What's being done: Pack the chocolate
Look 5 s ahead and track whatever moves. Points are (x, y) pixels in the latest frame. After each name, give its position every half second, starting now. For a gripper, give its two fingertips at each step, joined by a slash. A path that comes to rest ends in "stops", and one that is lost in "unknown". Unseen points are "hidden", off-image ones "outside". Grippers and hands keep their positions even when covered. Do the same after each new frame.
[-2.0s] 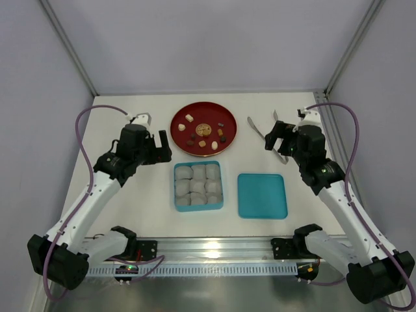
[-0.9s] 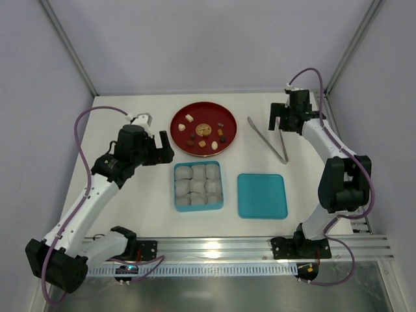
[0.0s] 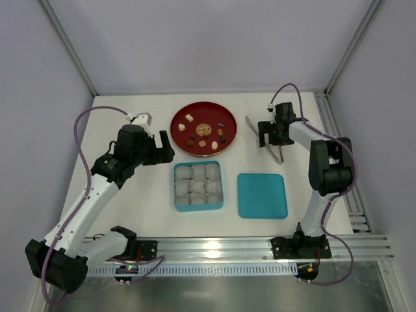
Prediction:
metal tongs: (268, 138) (264, 138) (262, 138) (261, 138) (261, 137) (264, 135) (266, 132) (267, 131) (267, 128) (254, 125) (231, 129)
robot's right gripper: (261, 146)/(280, 145) (258, 145)/(276, 143) (257, 149)/(273, 147) (258, 150)/(272, 148) (259, 149)/(271, 148) (262, 148)/(273, 147) (265, 141)/(276, 140) (264, 139)/(276, 138) (266, 136)/(277, 135) (256, 130)/(266, 129) (230, 133)/(239, 130)

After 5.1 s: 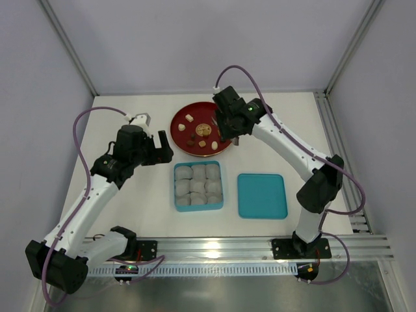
metal tongs: (226, 130) (215, 136) (212, 138) (211, 138) (211, 139) (211, 139) (211, 138) (211, 138) (211, 138) (212, 137) (210, 144)
robot's right gripper: (226, 135)/(234, 133) (215, 143)/(222, 140) (212, 147)/(219, 144) stops

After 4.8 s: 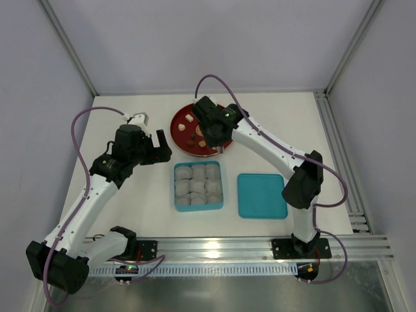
metal tongs: (212, 136) (208, 153) (204, 169) (201, 177) (199, 181) (197, 184) stops
robot's right gripper: (212, 144)/(218, 142) (209, 154)/(215, 151) (203, 175)/(209, 171) (201, 184)/(207, 180) (198, 188)/(204, 185) stops

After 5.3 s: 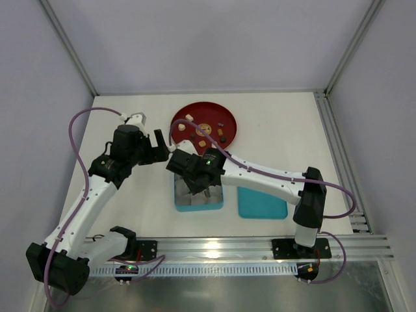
metal tongs: (196, 182) (205, 168) (209, 153) (210, 147) (210, 148) (210, 148) (210, 148) (211, 145) (213, 151) (213, 166) (212, 178)
robot's right gripper: (196, 187)/(203, 183) (204, 174)/(211, 170) (216, 150)/(223, 147) (211, 155)/(218, 152) (210, 156)/(217, 153) (211, 156)/(217, 153) (211, 153)/(216, 150) (213, 152)/(218, 149) (215, 155)/(221, 152) (215, 172)/(220, 169) (214, 183)/(220, 180)

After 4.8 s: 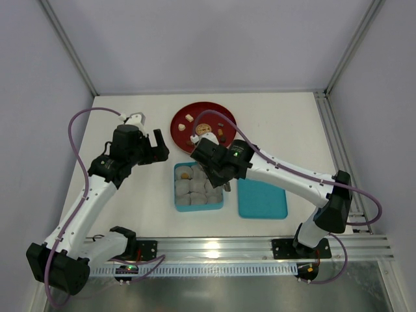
metal tongs: (213, 176) (211, 180) (211, 183) (210, 183) (210, 183) (210, 182) (218, 164) (226, 146) (227, 143) (225, 147) (225, 150)
robot's right gripper: (215, 181)/(221, 177) (213, 184)/(218, 181) (213, 187)/(219, 184) (213, 188)/(219, 184) (213, 188)/(219, 184) (212, 188)/(220, 183) (214, 174)/(222, 170) (225, 148)/(233, 145) (229, 148)/(236, 146) (225, 152)/(232, 149) (225, 155)/(232, 152)

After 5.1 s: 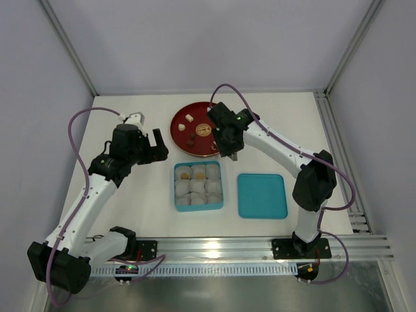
metal tongs: (225, 150) (224, 151) (223, 151) (222, 150) (222, 148) (222, 146) (223, 147) (222, 158) (225, 174) (224, 178) (224, 180)
white oval chocolate: (214, 146) (214, 146) (214, 146) hidden (214, 142) (213, 139) (211, 137) (209, 147) (212, 162) (211, 167) (211, 169)
robot's right gripper: (225, 155)/(232, 152) (224, 157)/(231, 154) (224, 157)/(230, 154) (223, 153)/(228, 151) (223, 151)/(228, 149) (224, 150)/(230, 147) (224, 154)/(230, 152) (223, 165)/(229, 162) (226, 179)/(232, 176) (225, 183)/(231, 180) (226, 185)/(232, 183)

